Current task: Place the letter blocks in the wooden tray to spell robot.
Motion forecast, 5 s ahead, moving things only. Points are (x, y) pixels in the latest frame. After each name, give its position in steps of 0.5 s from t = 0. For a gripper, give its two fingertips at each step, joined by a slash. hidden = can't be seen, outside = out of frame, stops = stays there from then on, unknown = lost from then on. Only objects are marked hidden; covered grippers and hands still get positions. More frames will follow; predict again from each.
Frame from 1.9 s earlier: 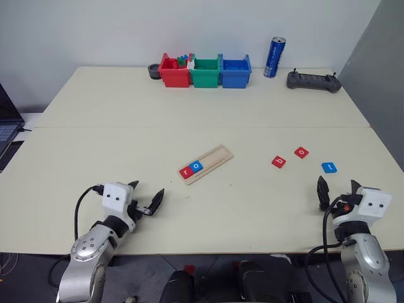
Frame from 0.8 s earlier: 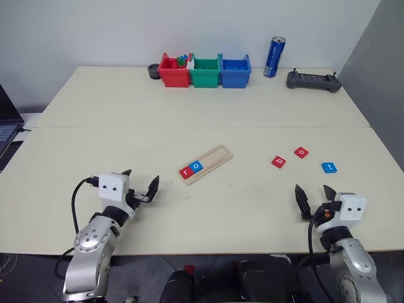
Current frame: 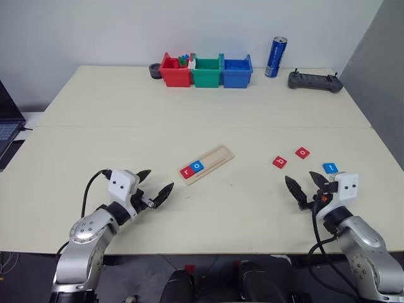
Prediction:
wooden tray: (206, 165) (205, 165) (206, 165) (207, 165) (208, 165) (208, 165) (208, 165) (210, 170) (227, 196) (233, 203) (237, 206)
red letter r block: (187, 172) (186, 172) (186, 172) (187, 172) (188, 172) (189, 172) (189, 173) (191, 177) (202, 197) (207, 202) (211, 204)
blue letter o block: (197, 166) (196, 167) (196, 167) (197, 166) (198, 166) (198, 166) (198, 166) (201, 172) (215, 195) (220, 202) (224, 204)
left gripper: (151, 170)/(174, 182) (163, 163)/(182, 177) (173, 164)/(191, 178) (180, 164)/(196, 179) (184, 164)/(200, 179) (186, 164)/(202, 181) (186, 165)/(201, 182) (189, 170)/(201, 187) (205, 187)/(209, 210) (212, 192)/(212, 218) (216, 194)/(215, 221)
right gripper: (285, 175)/(309, 171) (291, 183)/(314, 177) (295, 179)/(319, 172) (299, 172)/(325, 166) (293, 170)/(318, 163) (282, 183)/(304, 173) (280, 195)/(301, 182) (279, 201)/(299, 186) (287, 232)/(303, 208) (287, 236)/(302, 210) (285, 233)/(300, 207)

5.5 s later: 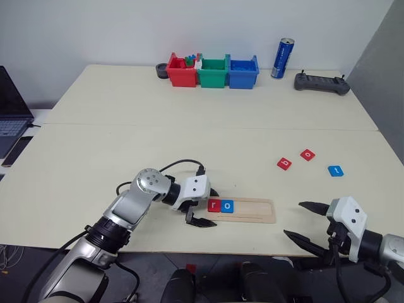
red letter b block: (284, 163) (283, 163) (283, 163) (283, 163) (282, 163) (282, 163) (282, 163) (282, 162) (287, 177) (295, 195) (298, 203)
left gripper: (220, 196)/(217, 225) (212, 189)/(213, 218) (204, 182)/(208, 210) (198, 176)/(205, 203) (199, 172)/(206, 200) (201, 171)/(208, 199) (201, 171)/(208, 199) (201, 171)/(208, 198) (202, 175)/(208, 203) (204, 179)/(209, 208) (206, 178)/(209, 209)
right gripper: (283, 230)/(298, 203) (291, 213)/(310, 192) (302, 192)/(325, 179) (312, 175)/(338, 167) (319, 174)/(346, 168) (321, 178)/(347, 170) (296, 173)/(318, 163) (272, 168)/(288, 155) (279, 182)/(294, 171) (289, 199)/(303, 192) (292, 206)/(306, 197)

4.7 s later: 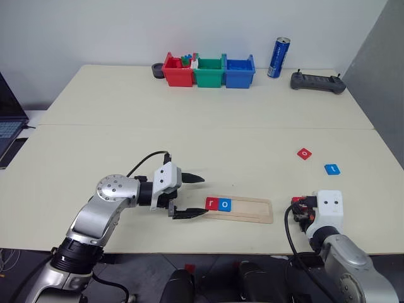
red letter b block: (299, 203) (298, 202) (298, 202) (298, 203) (297, 207) (273, 207) (244, 206) (240, 207) stops
left gripper: (205, 181)/(209, 210) (206, 179)/(209, 209) (205, 180)/(208, 209) (205, 182)/(209, 211) (206, 182)/(210, 212) (202, 183)/(205, 213) (197, 184)/(201, 214) (197, 185)/(201, 214) (197, 185)/(201, 215) (197, 185)/(201, 214) (197, 183)/(202, 212)
right gripper: (293, 205)/(307, 200) (292, 207)/(305, 195) (291, 210)/(302, 190) (289, 212)/(296, 191) (290, 213)/(292, 200) (266, 214)/(268, 200) (237, 214)/(239, 199) (234, 216)/(235, 195) (235, 221)/(236, 195) (236, 221)/(237, 207) (230, 215)/(231, 212)

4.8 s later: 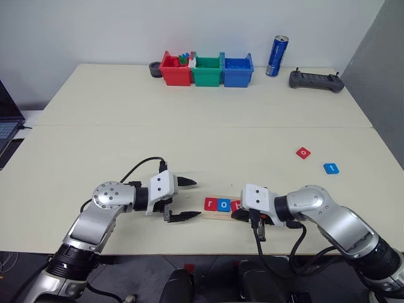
red letter o block: (303, 153) (303, 153) (302, 152) hidden hidden (301, 151) (301, 152) (302, 167) (302, 194) (302, 201) (300, 200)
right gripper: (231, 217)/(232, 214) (227, 212)/(229, 210) (245, 205)/(246, 202) (254, 195)/(256, 187) (262, 185)/(266, 172) (287, 159)/(302, 144) (290, 154)/(306, 142) (292, 168)/(305, 162) (293, 193)/(309, 191) (290, 177)/(316, 174) (295, 205)/(309, 185)

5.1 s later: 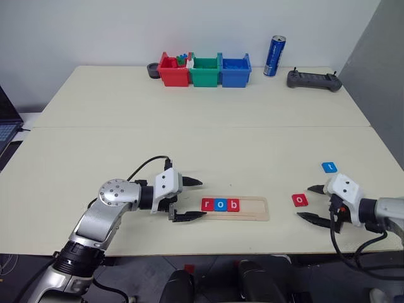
red letter o block: (300, 200) (296, 201) (290, 201) (271, 203) (258, 205) (250, 207) (248, 205) (246, 203) (247, 203) (245, 203) (241, 203)
right gripper: (297, 213)/(307, 189) (289, 209)/(295, 190) (280, 207)/(281, 194) (261, 210)/(262, 191) (248, 212)/(250, 186) (245, 212)/(247, 188) (246, 212)/(248, 199) (247, 211)/(248, 209) (254, 205)/(255, 203) (251, 202)/(252, 199) (247, 201)/(249, 199)

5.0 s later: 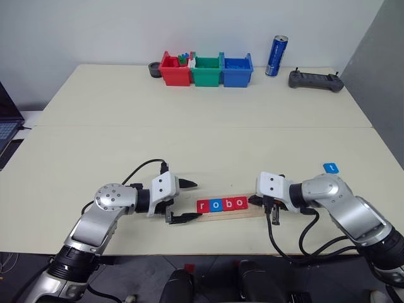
blue letter t block: (331, 168) hidden (330, 167) (318, 178) (304, 190) (292, 201) (293, 201) (293, 201) (277, 199) (259, 200) (254, 202)
left gripper: (198, 186)/(203, 214) (198, 187)/(204, 215) (201, 185)/(206, 214) (200, 185)/(205, 214) (199, 186)/(203, 215) (197, 187)/(201, 216) (198, 187)/(202, 216) (199, 187)/(203, 216) (190, 191)/(192, 220) (187, 191)/(189, 222) (186, 193)/(188, 224)
right gripper: (247, 201)/(249, 199) (295, 174)/(318, 158) (317, 163)/(338, 162) (305, 170)/(327, 170) (290, 180)/(314, 179) (283, 177)/(309, 173) (285, 193)/(302, 182) (287, 210)/(295, 191) (276, 208)/(278, 193) (258, 207)/(259, 194) (254, 210)/(254, 195)

